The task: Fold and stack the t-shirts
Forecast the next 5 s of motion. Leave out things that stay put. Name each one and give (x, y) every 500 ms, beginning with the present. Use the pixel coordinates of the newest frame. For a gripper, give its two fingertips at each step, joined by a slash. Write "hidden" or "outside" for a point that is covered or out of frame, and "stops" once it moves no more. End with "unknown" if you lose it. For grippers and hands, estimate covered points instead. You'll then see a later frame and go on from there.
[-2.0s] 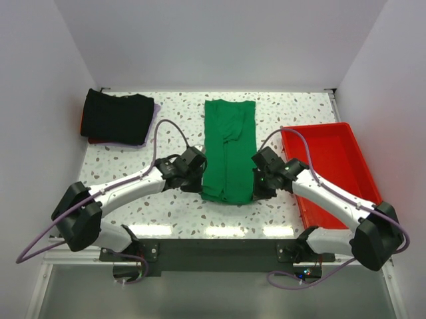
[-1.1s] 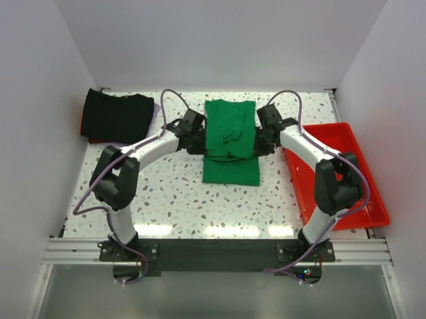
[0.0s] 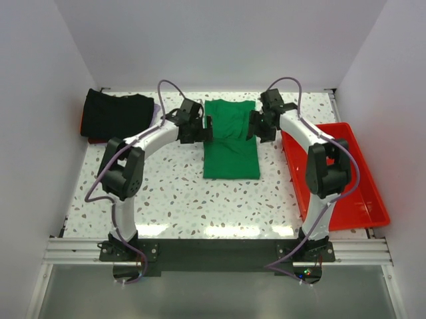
green t-shirt: (231, 140) (231, 140) (231, 140) (231, 140) (231, 140) (231, 140) (231, 140) (231, 140) (230, 150) (231, 160) (232, 161)
robot's left gripper: (194, 142)/(213, 140) (191, 159)/(208, 158) (193, 166)/(210, 165) (194, 169)/(210, 168) (199, 171)/(211, 170) (200, 174)/(209, 174) (204, 175)/(209, 175) (208, 175)/(208, 175) (203, 186)/(203, 186) (200, 192)/(200, 192) (205, 174)/(205, 174)
robot's right gripper: (247, 139)/(260, 141) (253, 161)/(265, 163) (254, 173)/(262, 175) (255, 176)/(259, 177) (256, 177)/(257, 177) (256, 177)/(257, 177) (256, 177)/(257, 177) (256, 177)/(257, 177) (259, 183)/(260, 183) (263, 193)/(263, 193) (263, 169)/(263, 169)

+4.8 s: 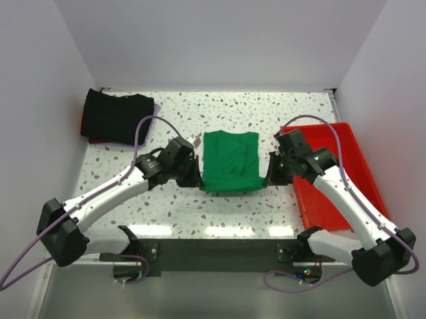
green t-shirt: (231, 162) (233, 159) (235, 154) (234, 149) (233, 147) (233, 147) (233, 147) (233, 147) (233, 147) (233, 145) (215, 139)
robot's left gripper: (203, 185)/(203, 185) (207, 167)/(207, 167) (209, 148)/(209, 148) (207, 139)/(207, 139) (194, 137)/(211, 131) (194, 151)/(209, 146) (201, 151)/(213, 146) (205, 148)/(215, 142) (209, 146)/(218, 140) (214, 145)/(214, 145) (194, 132)/(195, 132)
robot's right gripper: (264, 183)/(265, 183) (262, 158)/(262, 158) (259, 132)/(259, 132) (254, 123)/(254, 123) (246, 120)/(259, 123) (241, 136)/(255, 139) (230, 144)/(244, 146) (232, 149)/(245, 152) (231, 150)/(245, 153) (231, 153)/(245, 155) (235, 155)/(249, 157)

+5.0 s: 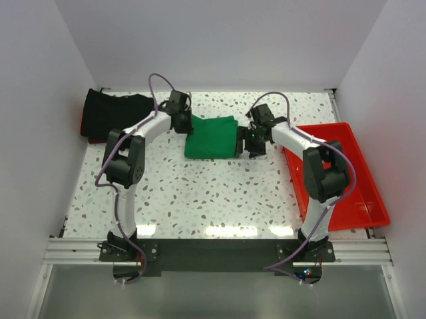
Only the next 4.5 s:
green t-shirt: (212, 138) (184, 137) (163, 132) (147, 123) (140, 116) (135, 112) (129, 110) (124, 116) (120, 114) (120, 114)
robot's left gripper: (192, 132)/(192, 132) (165, 126)/(165, 126) (147, 114)/(147, 115) (137, 100)/(137, 100) (128, 93)/(129, 93) (119, 91)/(119, 92) (108, 90)/(108, 90) (86, 92)/(110, 96) (101, 105)/(126, 103) (169, 149)/(193, 151)
robot's right gripper: (235, 155)/(249, 157) (237, 159)/(250, 161) (237, 165)/(250, 167) (237, 164)/(251, 166) (239, 168)/(252, 170) (239, 169)/(253, 171) (239, 170)/(253, 171) (240, 168)/(254, 170) (241, 158)/(256, 159) (246, 156)/(261, 157)

